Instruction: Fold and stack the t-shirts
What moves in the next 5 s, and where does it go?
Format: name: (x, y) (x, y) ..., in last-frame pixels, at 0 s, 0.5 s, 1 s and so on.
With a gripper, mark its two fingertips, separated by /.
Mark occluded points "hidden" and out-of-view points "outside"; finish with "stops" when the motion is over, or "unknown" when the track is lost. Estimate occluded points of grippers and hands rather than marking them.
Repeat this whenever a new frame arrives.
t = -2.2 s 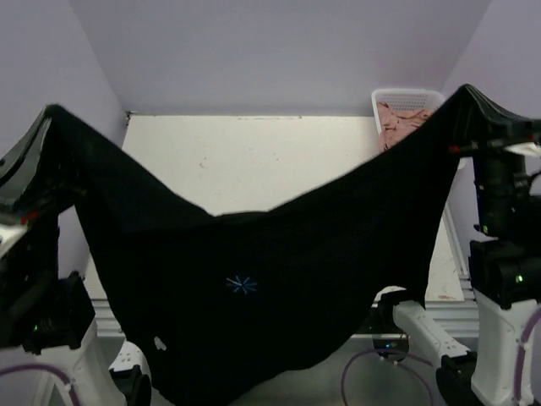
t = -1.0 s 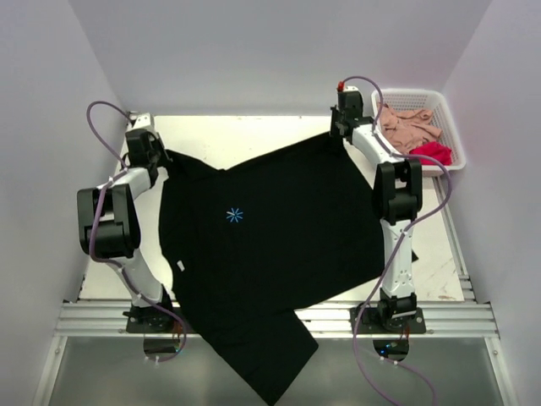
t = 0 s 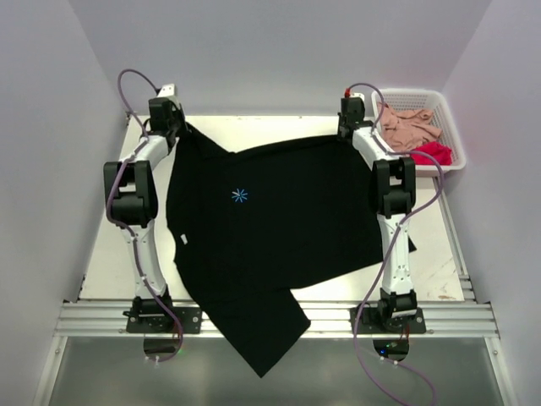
black t-shirt: (272, 228) (272, 232) (273, 233) (274, 237) (275, 240) stops
robot's left gripper: (186, 126)/(186, 126) (174, 151)/(174, 151) (172, 154)/(172, 154) (174, 165)/(174, 165) (177, 184)/(177, 184) (182, 200)/(182, 200) (181, 203)/(181, 203) (173, 213)/(196, 207) (183, 199)/(188, 198) (197, 203)/(197, 203) (198, 212)/(198, 212)
robot's right gripper: (347, 136)/(347, 136) (352, 140)/(352, 140) (355, 139)/(355, 139) (361, 147)/(361, 147) (364, 159)/(364, 159) (367, 163)/(367, 163) (367, 166)/(367, 166) (364, 167)/(372, 168) (366, 149)/(367, 149) (352, 159)/(352, 159) (350, 167)/(350, 167)

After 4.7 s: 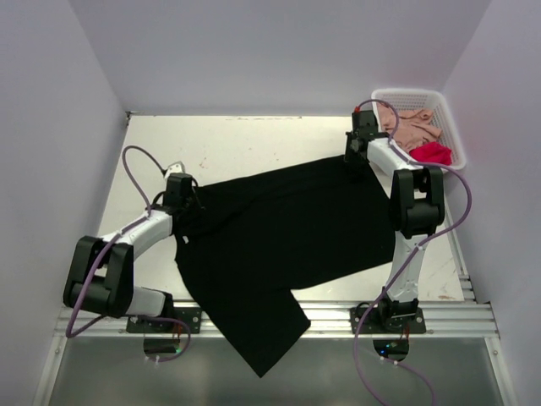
black t-shirt: (277, 243) (273, 237) (265, 228) (260, 225) stops
robot's left gripper: (197, 207)/(197, 207) (198, 204)/(198, 204) (178, 187)/(178, 187) (180, 173)/(180, 173) (187, 181)/(187, 181) stops
robot's right gripper: (351, 162)/(351, 162) (348, 169)/(348, 169) (346, 166)/(346, 166) (343, 167)/(349, 167) (348, 177)/(354, 178) (348, 176)/(354, 177) (349, 176)/(354, 177) (348, 172)/(353, 173) (346, 165)/(350, 166) (346, 170)/(350, 171) (344, 175)/(345, 175)

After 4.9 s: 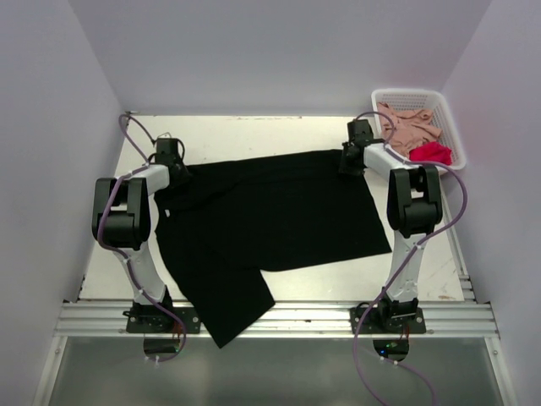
robot's right gripper: (343, 174)/(347, 175) (346, 174)/(346, 174) (360, 157)/(360, 157) (356, 155)/(370, 157) (349, 181)/(358, 183) (343, 185)/(350, 189) (350, 182)/(354, 187) (353, 171)/(354, 177) (352, 175)/(354, 181) (351, 172)/(352, 179) (350, 170)/(352, 177)

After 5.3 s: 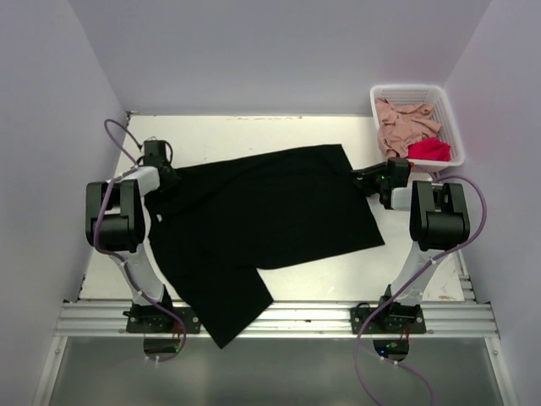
robot's left gripper: (171, 184)/(171, 184) (160, 187)/(160, 187) stops
robot's right gripper: (350, 171)/(352, 179) (347, 169)/(348, 178) (290, 145)/(294, 151) (303, 153)/(308, 159) (316, 161)/(323, 167) (320, 156)/(327, 162) (322, 162)/(329, 167) (322, 164)/(328, 168) (324, 165)/(326, 167) (326, 163)/(327, 164) (328, 155)/(328, 155)

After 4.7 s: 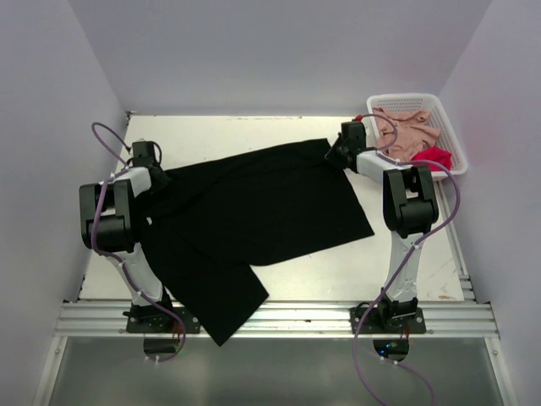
black t-shirt: (241, 220) (243, 220) (243, 220) (243, 220) (243, 220) (244, 215) (246, 208) stops
robot's left gripper: (163, 186)/(163, 186) (164, 186)/(164, 186) (165, 185)/(165, 185) (166, 180)/(176, 176) (177, 187)/(177, 187) (181, 190)/(181, 190) (191, 170)/(191, 170) (201, 159)/(202, 159) (204, 180)/(204, 180) (203, 186)/(203, 186) (199, 173)/(199, 173)
robot's right gripper: (326, 159)/(326, 159) (334, 144)/(334, 144) (336, 143)/(346, 145) (322, 153)/(331, 155) (325, 163)/(325, 163) (326, 167)/(326, 167) (315, 173)/(315, 173) (309, 176)/(309, 176) stops

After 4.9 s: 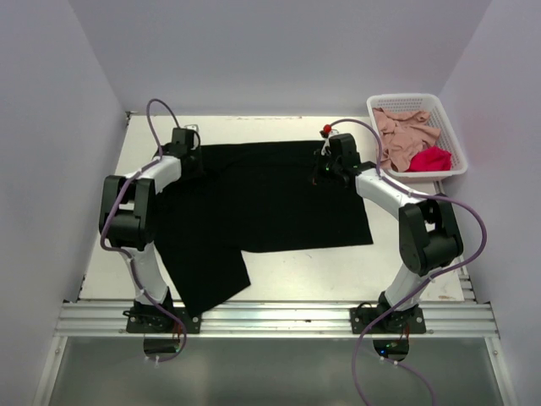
robot's left gripper: (199, 174)/(199, 174) (199, 173)/(199, 173) (192, 172)/(204, 171) (198, 171)/(198, 171) (198, 171)/(198, 171) (198, 168)/(198, 168) (206, 183)/(206, 183) (212, 182)/(212, 182) (221, 185)/(221, 185) (208, 188)/(230, 183) (198, 203)/(198, 203)

